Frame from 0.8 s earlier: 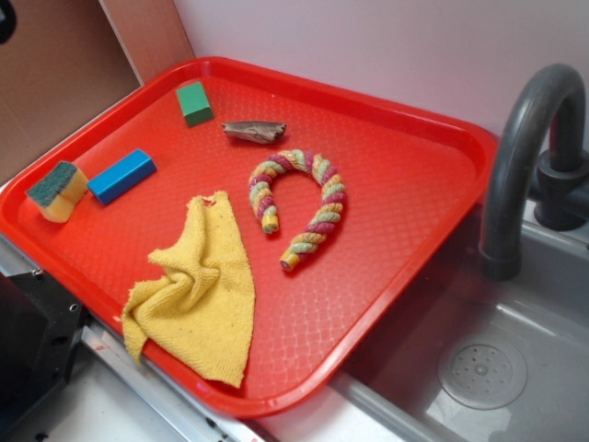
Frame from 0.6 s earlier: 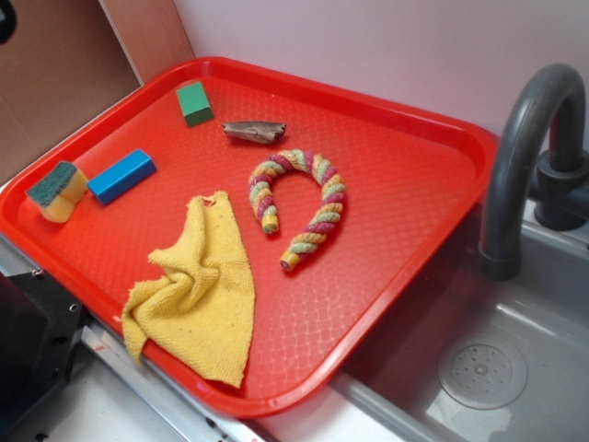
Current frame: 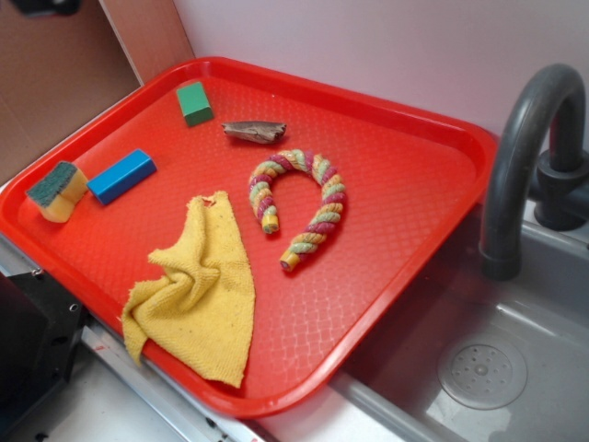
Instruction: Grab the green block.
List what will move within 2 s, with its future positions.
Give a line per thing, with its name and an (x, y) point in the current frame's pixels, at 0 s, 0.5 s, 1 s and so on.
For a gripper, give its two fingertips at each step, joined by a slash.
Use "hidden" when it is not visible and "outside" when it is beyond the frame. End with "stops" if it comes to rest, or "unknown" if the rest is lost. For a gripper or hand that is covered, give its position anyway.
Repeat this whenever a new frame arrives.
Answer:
robot's right gripper: outside/(62, 16) (83, 33)/(154, 6) (137, 78)/(193, 49) (167, 102)/(220, 80) (183, 109)/(224, 93)

